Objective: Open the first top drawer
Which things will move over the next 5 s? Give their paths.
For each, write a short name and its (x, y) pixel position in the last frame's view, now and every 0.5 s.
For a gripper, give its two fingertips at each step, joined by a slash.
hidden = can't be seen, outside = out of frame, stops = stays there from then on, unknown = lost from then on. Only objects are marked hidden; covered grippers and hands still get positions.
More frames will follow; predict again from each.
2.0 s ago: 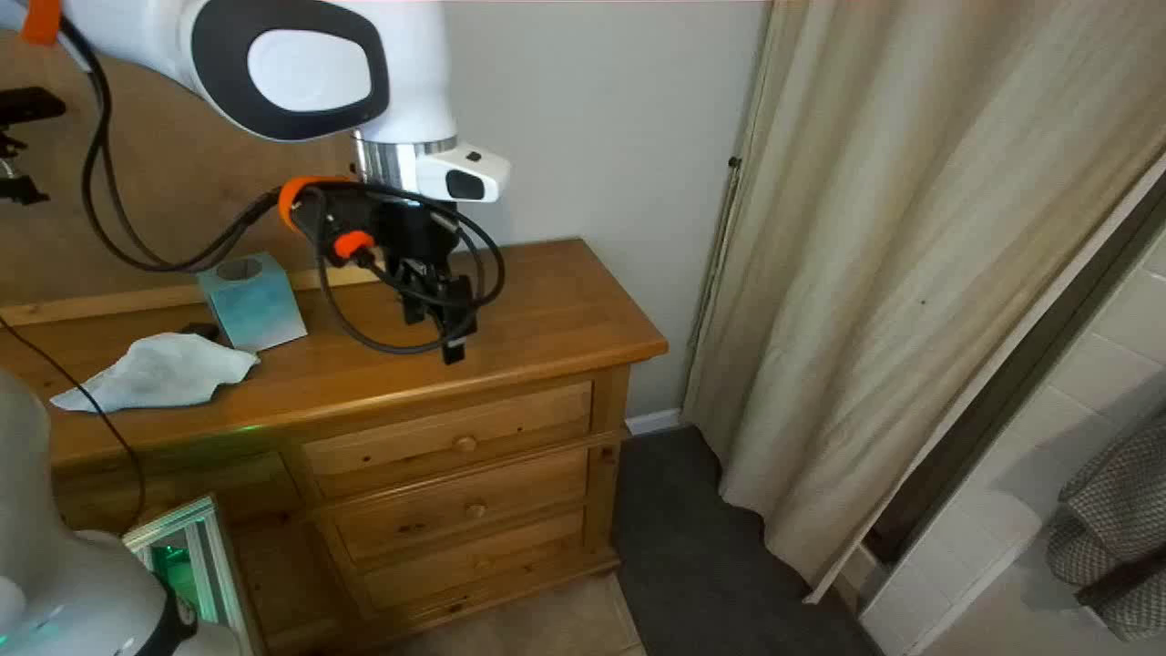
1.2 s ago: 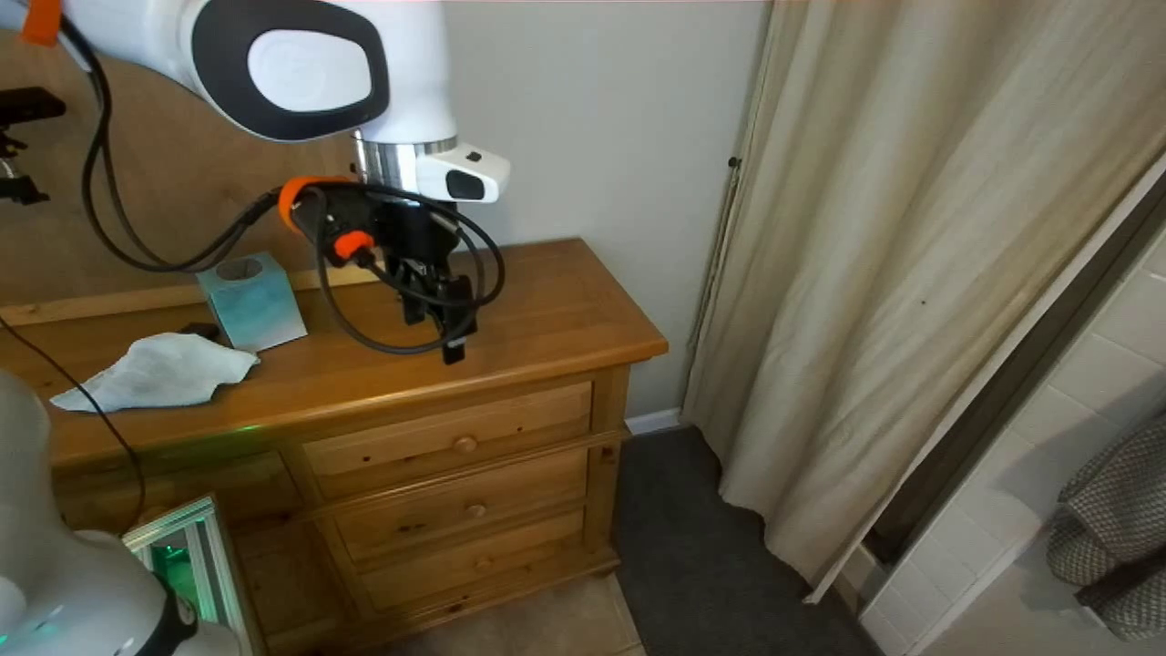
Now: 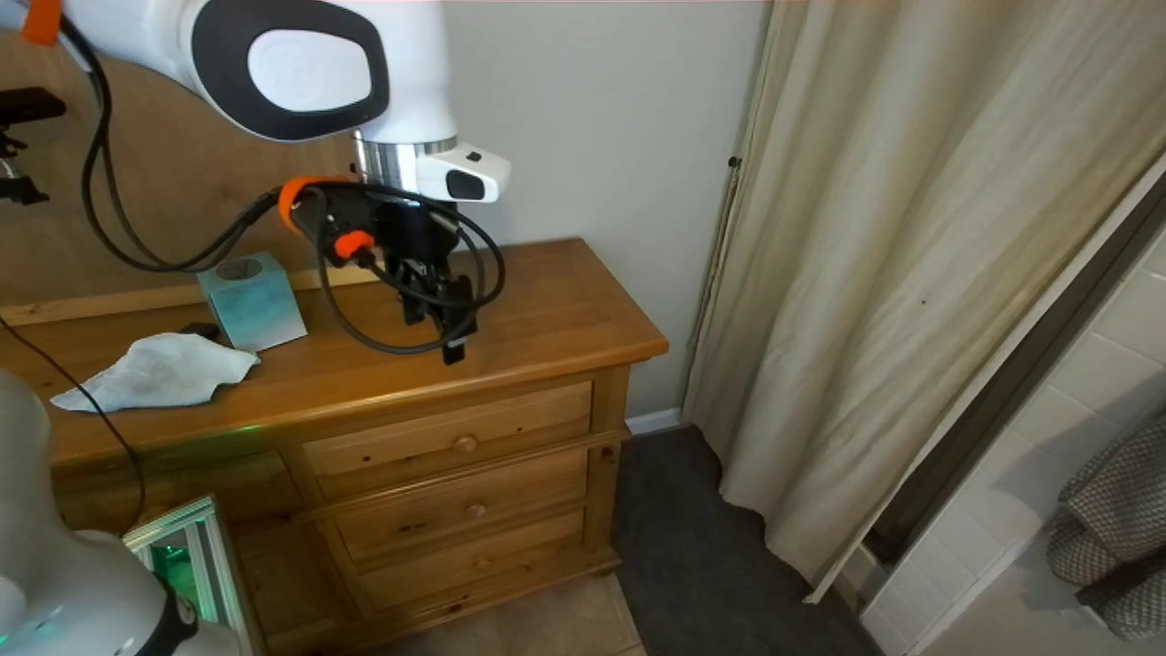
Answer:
gripper: (455, 359)/(420, 325) (451, 385)/(396, 352) (469, 432)/(404, 400) (476, 473)/(417, 443) (471, 477)/(409, 450) (436, 510)/(369, 497) (403, 510)/(340, 505) (402, 509)/(339, 506) (416, 487)/(355, 496) (457, 479)/(399, 492) (438, 485)/(381, 498)

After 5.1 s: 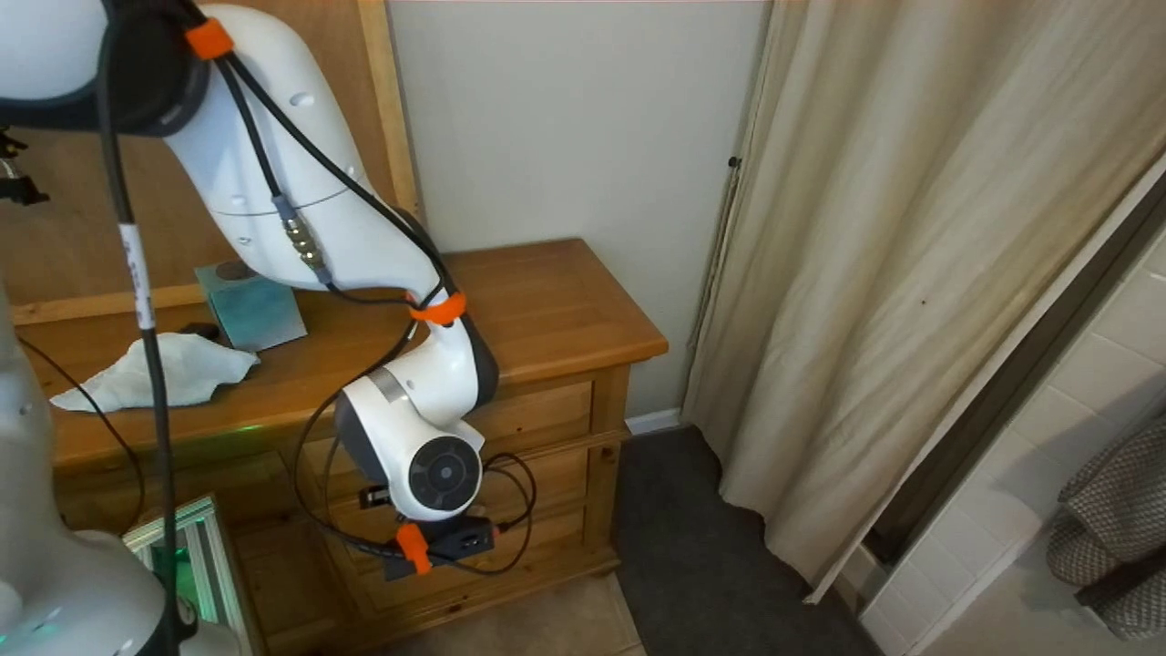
gripper: (438, 485)/(382, 498) (439, 484)/(383, 498) (437, 474)/(381, 485) (457, 445)/(404, 454) (473, 442)/(422, 451) (474, 456)/(423, 463) (474, 456)/(423, 463) (470, 459)/(419, 465) (465, 448)/(416, 453) (474, 434)/(427, 441) (476, 448)/(429, 453)

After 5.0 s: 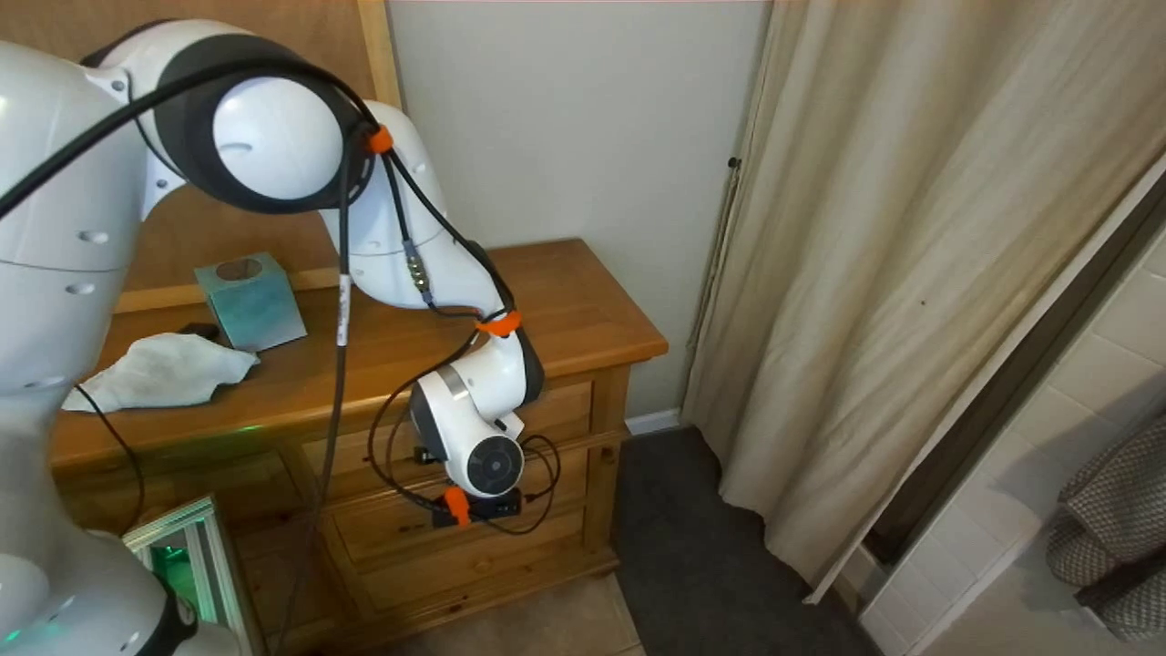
wooden drawer with round knob: (452, 437) (452, 437) (452, 437) (452, 437) (452, 439) (455, 453) (459, 467) (461, 474) stops
gripper: (476, 448)/(429, 453) (476, 455)/(431, 460) (481, 448)/(438, 454) (473, 450)/(450, 453) (474, 450)/(451, 454) (482, 475)/(457, 480) (490, 501)/(464, 507) (493, 512)/(467, 519) (495, 517)/(468, 524) stops

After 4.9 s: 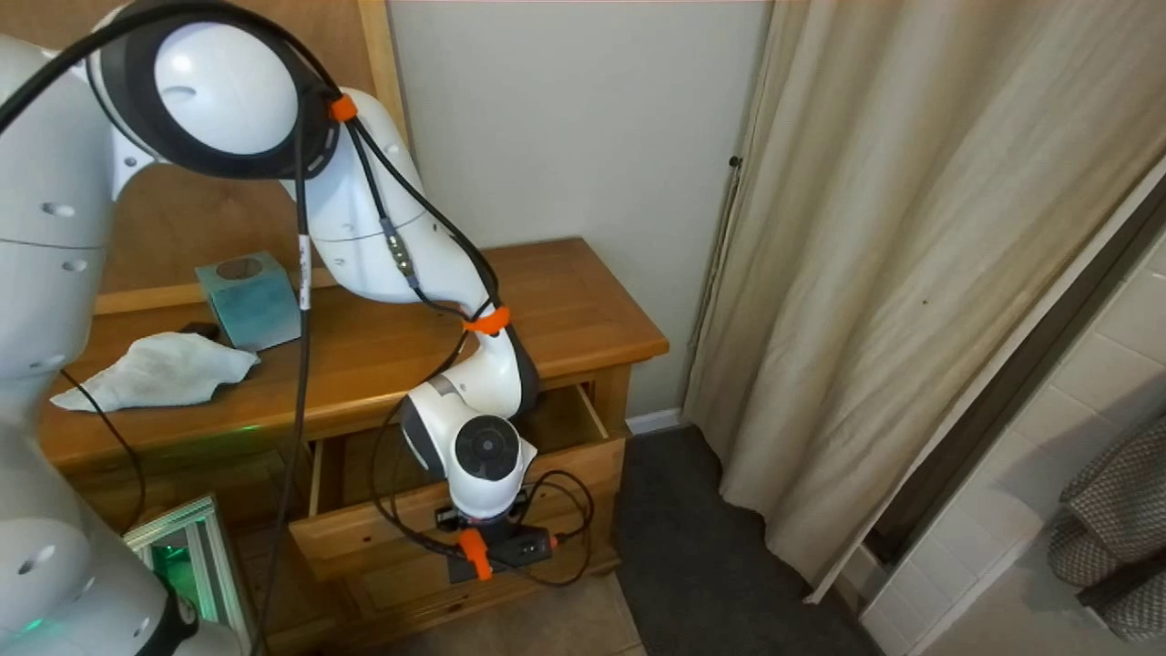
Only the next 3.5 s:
gripper: (493, 522)/(466, 528) (496, 523)/(469, 530) (496, 524)/(469, 530) (529, 526)/(482, 537) (602, 495)/(547, 511) (547, 533)/(486, 542) (513, 503)/(455, 509) (512, 466)/(456, 463)

